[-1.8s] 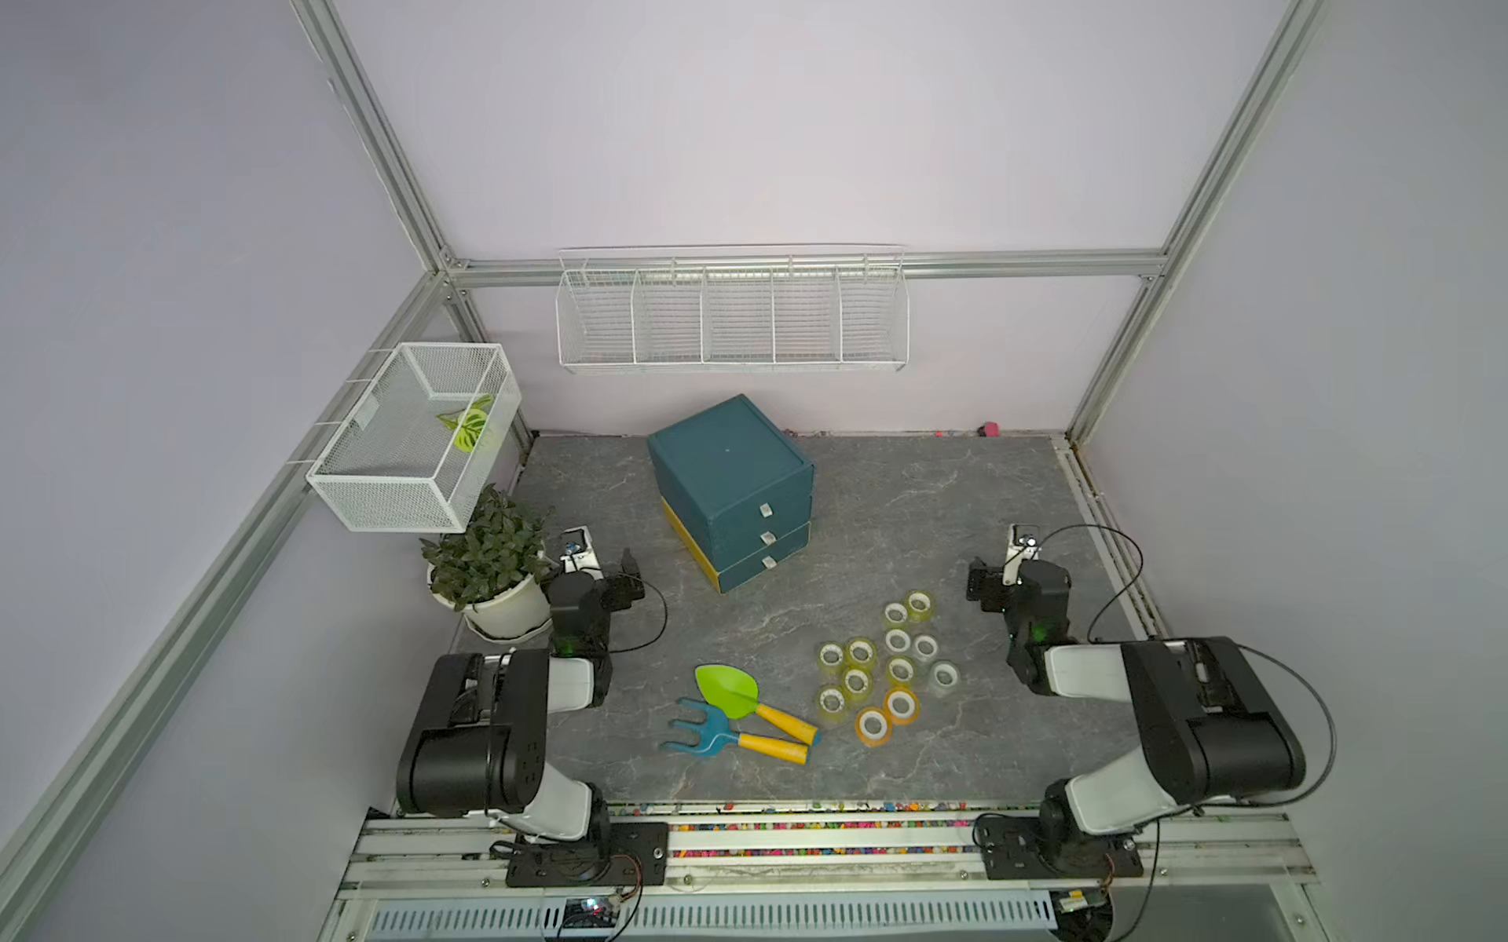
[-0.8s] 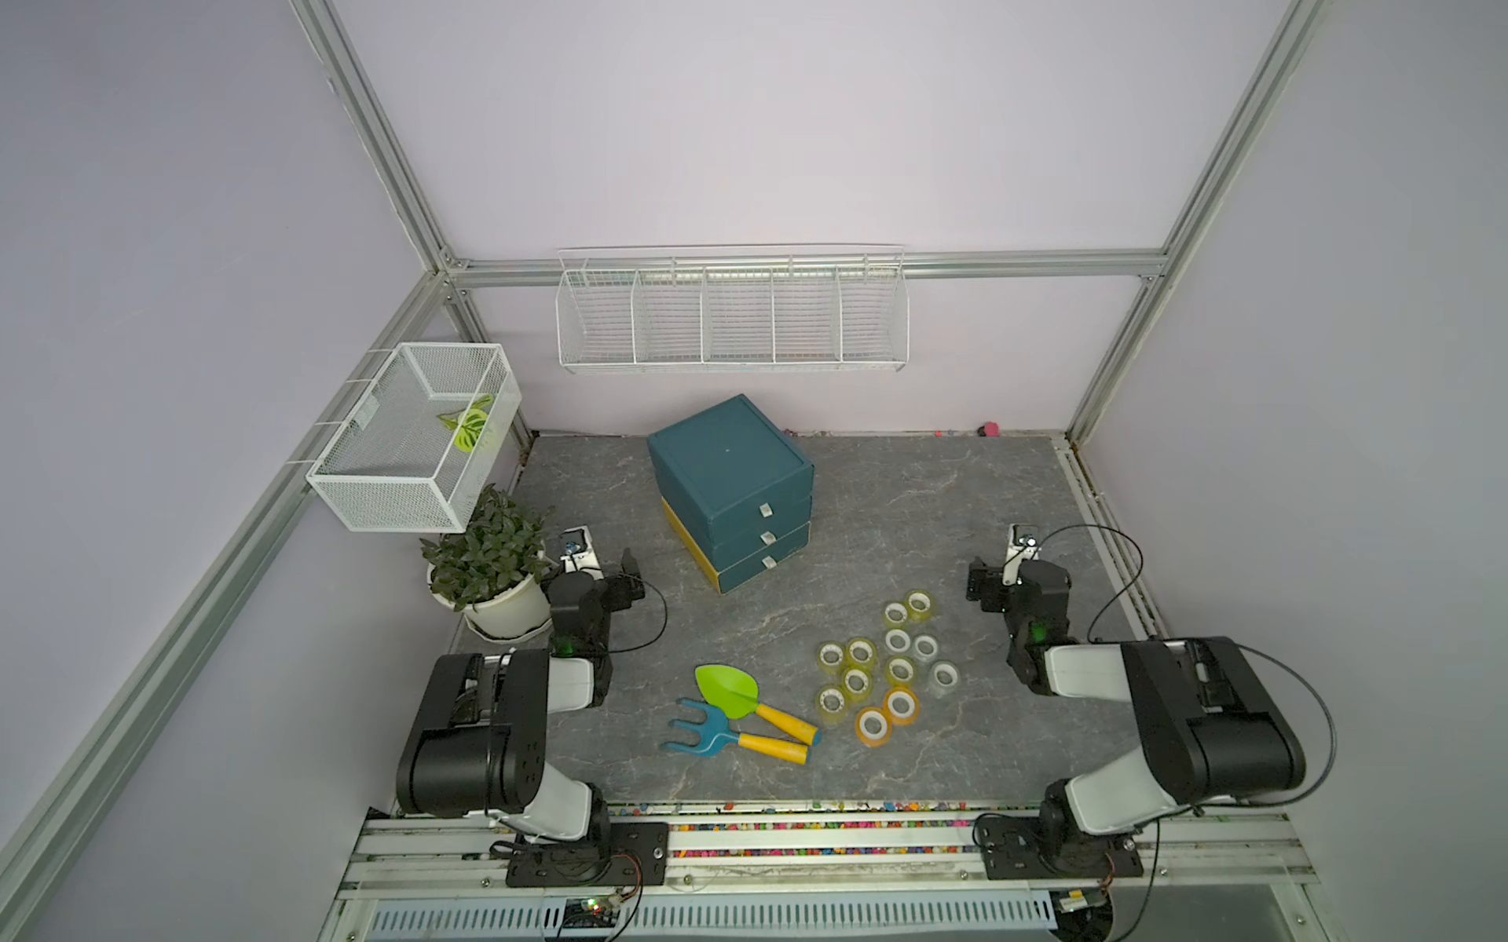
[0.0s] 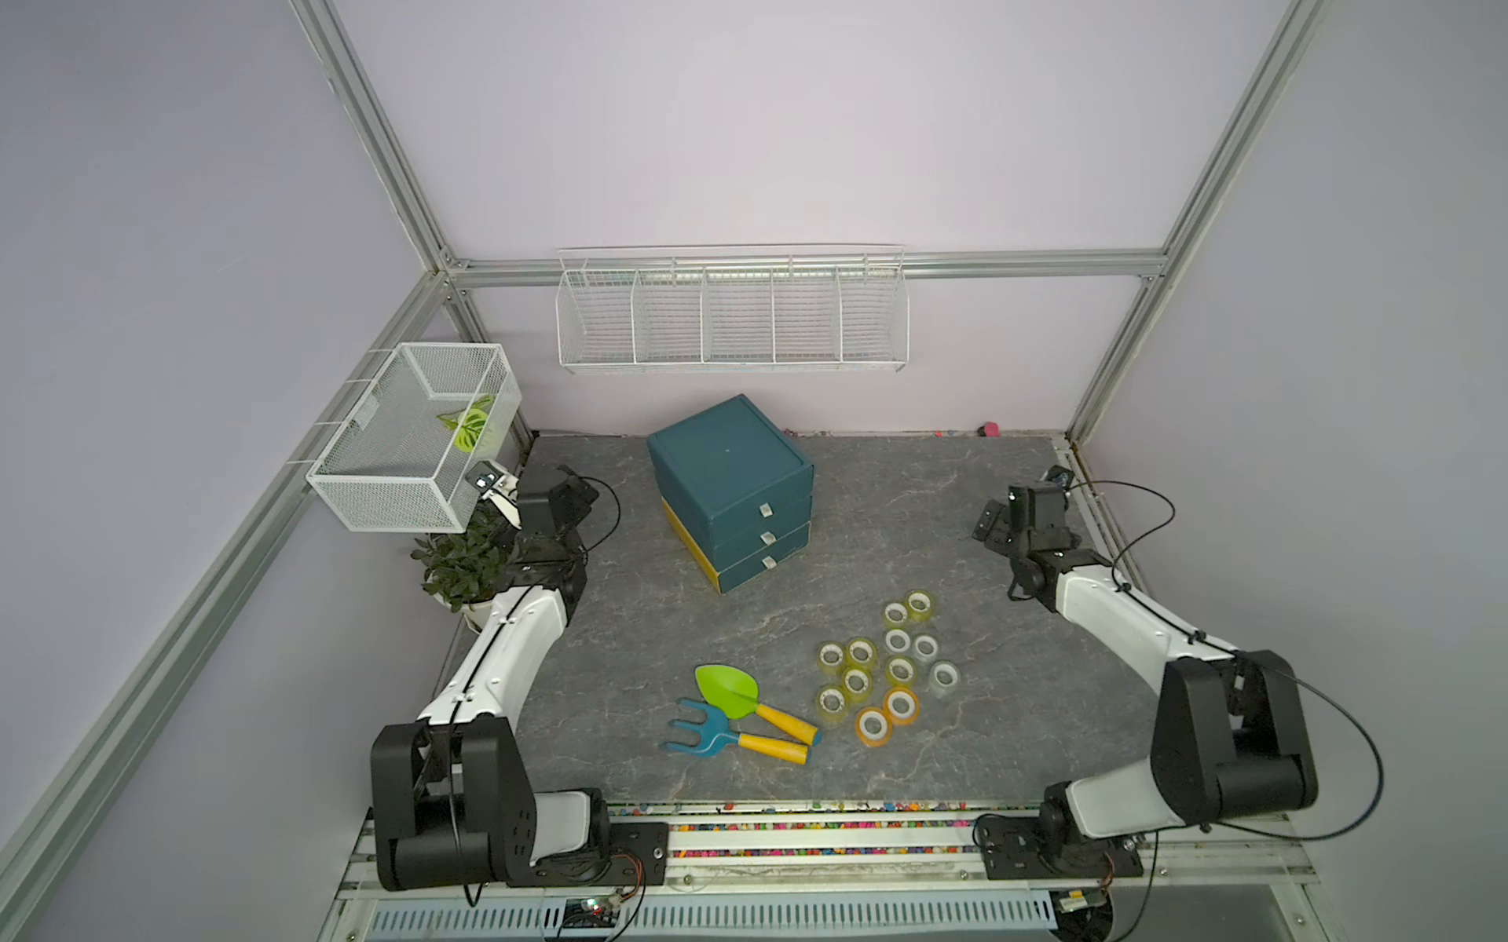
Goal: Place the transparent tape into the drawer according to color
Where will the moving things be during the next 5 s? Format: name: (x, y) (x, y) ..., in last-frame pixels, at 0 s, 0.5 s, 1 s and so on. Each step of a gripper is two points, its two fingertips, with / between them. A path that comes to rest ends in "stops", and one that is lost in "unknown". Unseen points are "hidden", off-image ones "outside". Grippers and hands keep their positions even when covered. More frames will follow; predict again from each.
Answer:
teal top drawer: (735, 473) (735, 473) (735, 473) (735, 473) (736, 475) (739, 478) (751, 495) (766, 515) stops
left gripper: (565, 466)/(594, 492) (636, 476)/(653, 504) (659, 487)/(673, 515) (681, 497)/(693, 525) (686, 495)/(698, 523) (687, 496)/(699, 525) (689, 497)/(701, 525) (692, 497)/(704, 525) (699, 496)/(709, 525) (709, 499)/(716, 527) (709, 525)/(716, 556)
right gripper: (990, 502)/(978, 535) (893, 539)/(888, 568) (831, 522)/(830, 544) (772, 506)/(775, 523) (769, 508)/(771, 521) (770, 511)/(772, 522) (780, 528)/(784, 537) (795, 549)/(800, 561) (823, 574)/(828, 591) (895, 638)/(898, 666) (881, 698)/(894, 734)

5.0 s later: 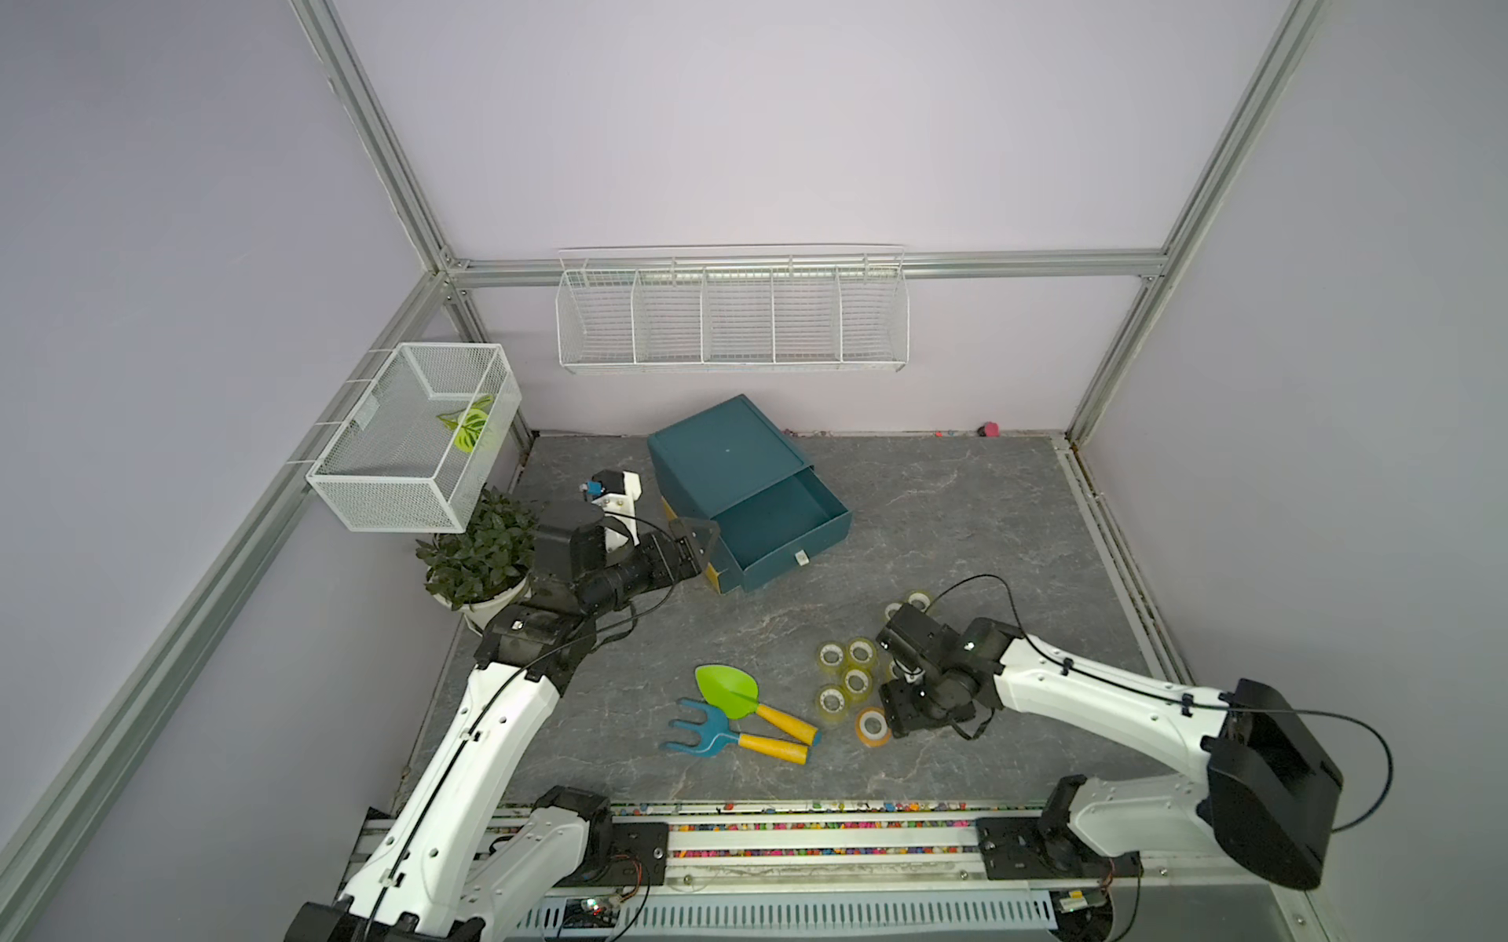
orange tape roll: (872, 728) hidden hidden hidden hidden hidden (827, 550) (784, 514) (762, 522) stops
left gripper: (709, 525)/(716, 556) (712, 530)/(719, 558) (712, 530)/(719, 558) (712, 530)/(719, 558) (712, 530)/(719, 558) (713, 543)/(720, 571) (714, 551)/(721, 579) (714, 551)/(721, 579) (716, 553)/(723, 581) (773, 584)/(772, 616) (880, 654)/(865, 682)
right gripper: (884, 697)/(895, 732) (851, 718)/(867, 754) (846, 720)/(864, 750) (844, 721)/(862, 749) (860, 704)/(877, 732) (845, 631)/(865, 651) (814, 554)/(832, 573) (775, 510)/(788, 532) (774, 502)/(783, 535) (866, 519)/(871, 557) (928, 547)/(924, 583)

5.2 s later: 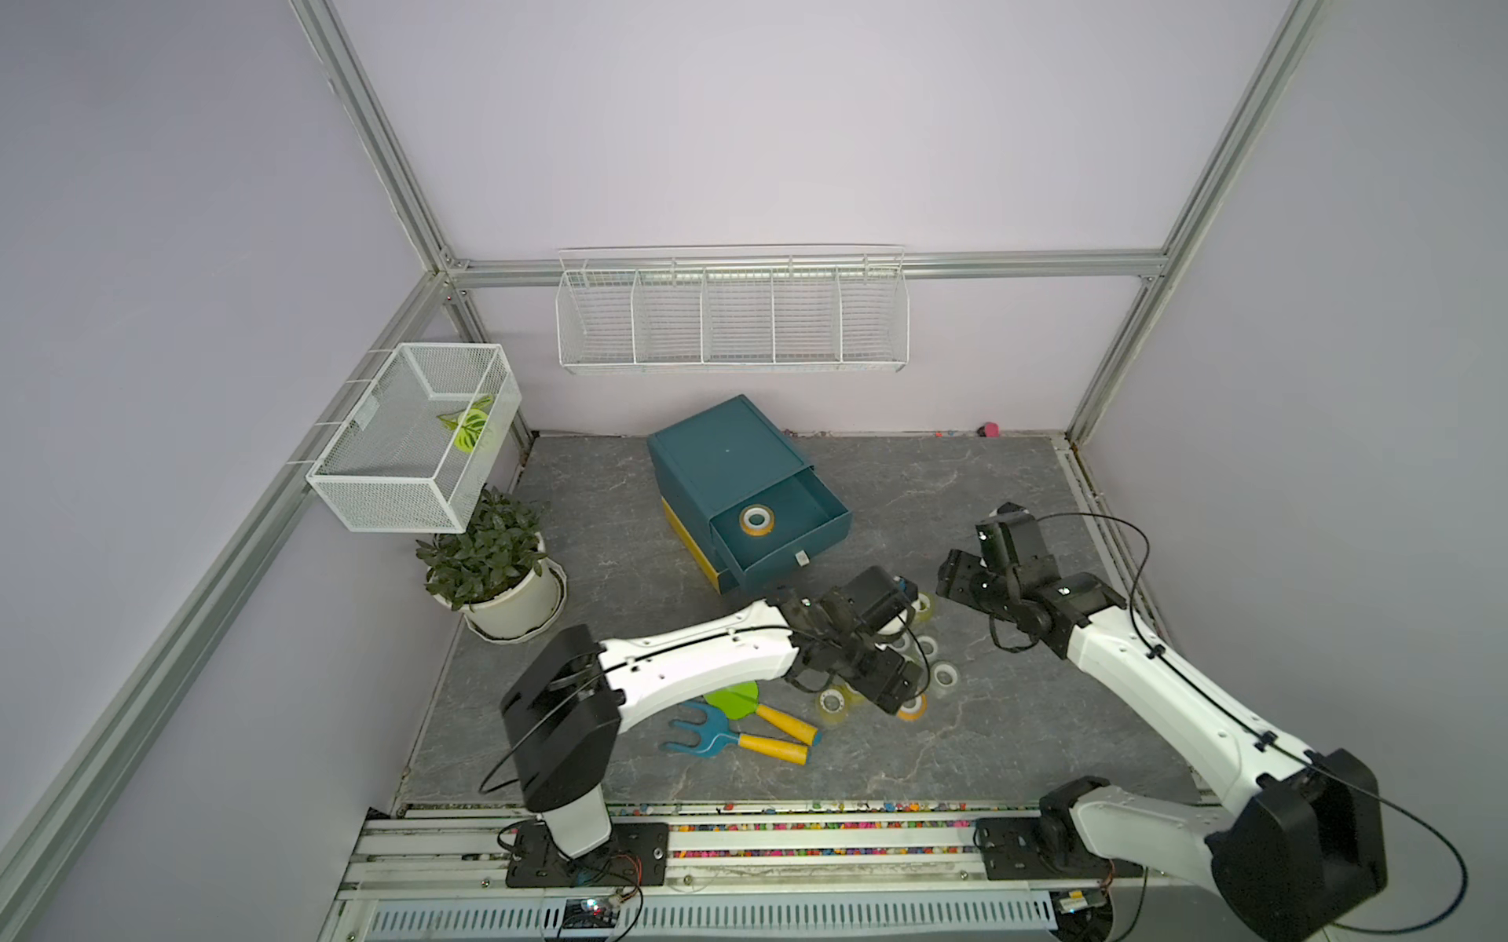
orange tape roll: (907, 699) hidden hidden hidden hidden hidden hidden hidden (893, 676) hidden (894, 662)
left gripper: (926, 685)/(905, 711) (931, 714)/(909, 735) (933, 709)/(912, 730) (935, 712)/(912, 732) (935, 714)/(914, 732) (931, 704)/(909, 721) (921, 697)/(902, 714) (905, 678)/(888, 697) (895, 659)/(879, 678) (873, 664)/(854, 685) (851, 664)/(831, 687)
right gripper: (947, 558)/(940, 593) (957, 560)/(947, 593) (964, 556)/(954, 589) (970, 554)/(959, 585) (973, 553)/(961, 584) (976, 553)/(964, 584) (971, 553)/(959, 584) (954, 558)/(947, 589) (900, 638)/(902, 674) (892, 655)/(901, 687) (887, 649)/(899, 677)

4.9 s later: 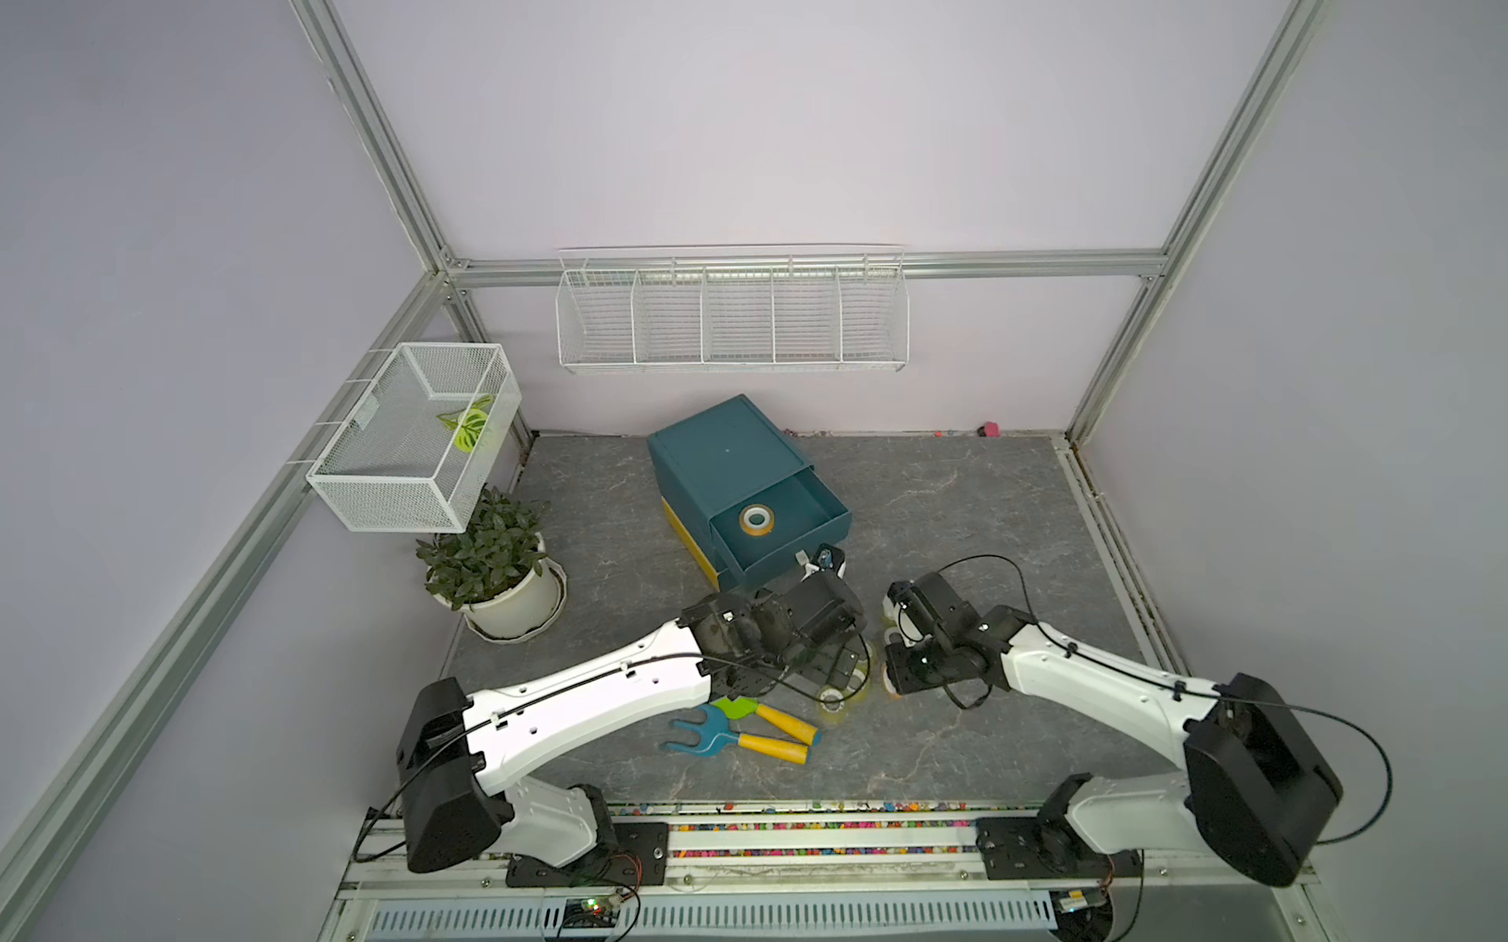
teal top drawer: (770, 520) (770, 520) (770, 520) (770, 520) (770, 520) (770, 520) (767, 516) (748, 493) (734, 475) stops
orange tape roll: (898, 678) (881, 598) (792, 513) (759, 551) (761, 556) (763, 556) (760, 553) hidden hidden hidden hidden
left gripper: (860, 666)/(839, 688) (815, 655)/(801, 683) (785, 636)/(780, 683) (773, 624)/(768, 674) (745, 568)/(745, 605) (722, 497)/(725, 533) (712, 472)/(717, 506) stops
right gripper: (888, 664)/(900, 692) (881, 586)/(893, 617) (796, 499)/(803, 528) (789, 485)/(796, 520) (822, 502)/(829, 535) (829, 558)/(838, 586) (811, 550)/(821, 573) (781, 520)/(790, 539) (763, 505)/(772, 526) (781, 533)/(793, 554) (767, 548)/(779, 568)

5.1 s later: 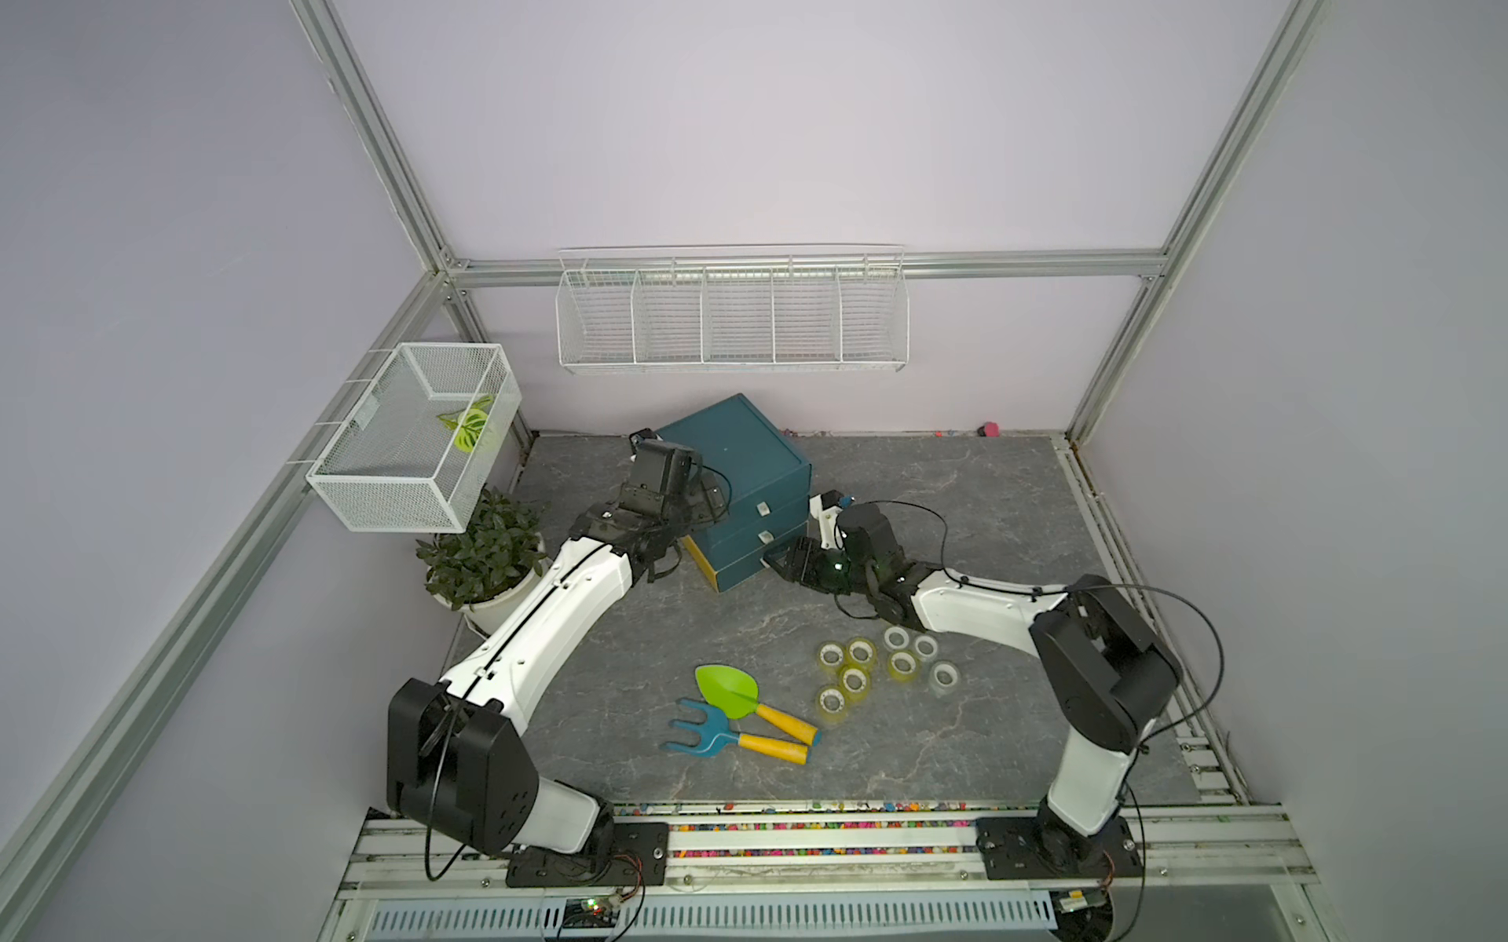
teal middle drawer: (740, 506) (740, 506) (742, 510) (747, 518) (762, 538) (773, 553) stops
left gripper: (716, 483)/(719, 516) (716, 483)/(719, 516) (716, 483)/(719, 516) (716, 483)/(719, 516) (716, 483)/(719, 516) (716, 483)/(719, 516) (715, 490)/(719, 523) (711, 517)/(718, 550) (707, 535)/(714, 568) stops
right gripper: (763, 551)/(775, 570) (763, 541)/(774, 557) (766, 537)/(775, 550) (773, 544)/(780, 553) (791, 568)/(798, 578) (803, 586)/(811, 598) (832, 608)/(841, 627) (895, 650)/(900, 679) (926, 657)/(928, 688) (922, 661)/(926, 690) (912, 640)/(917, 668)

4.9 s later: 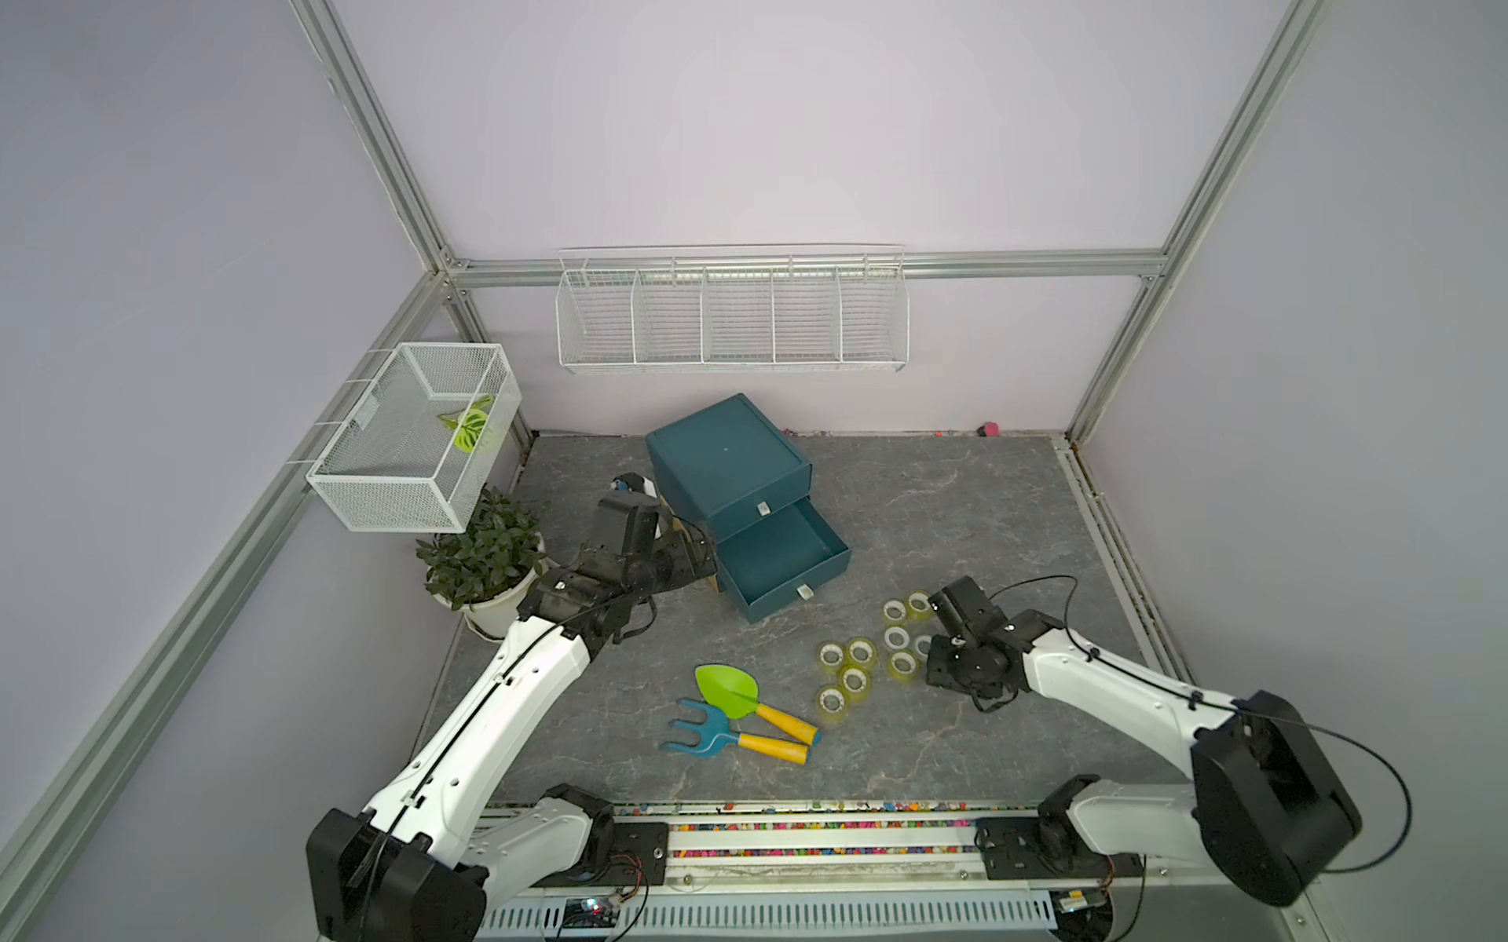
clear tape roll: hidden (836, 553) (789, 547) (785, 565) stops
clear tape roll: (924, 648) (924, 648) (924, 648) (924, 648) (924, 648) hidden hidden hidden hidden hidden (822, 546)
left gripper: (707, 535)/(714, 568) (707, 538)/(714, 571) (709, 541)/(714, 574) (713, 543)/(717, 576) (764, 569)/(764, 603) (805, 593)/(799, 628) (813, 598)/(803, 633) (813, 598)/(803, 633) (810, 598)/(801, 633) (790, 598)/(783, 633) (773, 603)/(768, 638)
right gripper: (928, 657)/(931, 685) (848, 573)/(860, 600) (782, 536)/(792, 562) (779, 533)/(790, 562) (842, 565)/(851, 598) (899, 608)/(903, 642) (908, 625)/(912, 657) (908, 627)/(911, 657) (907, 623)/(909, 651) (866, 578)/(874, 606) (818, 539)/(829, 568)

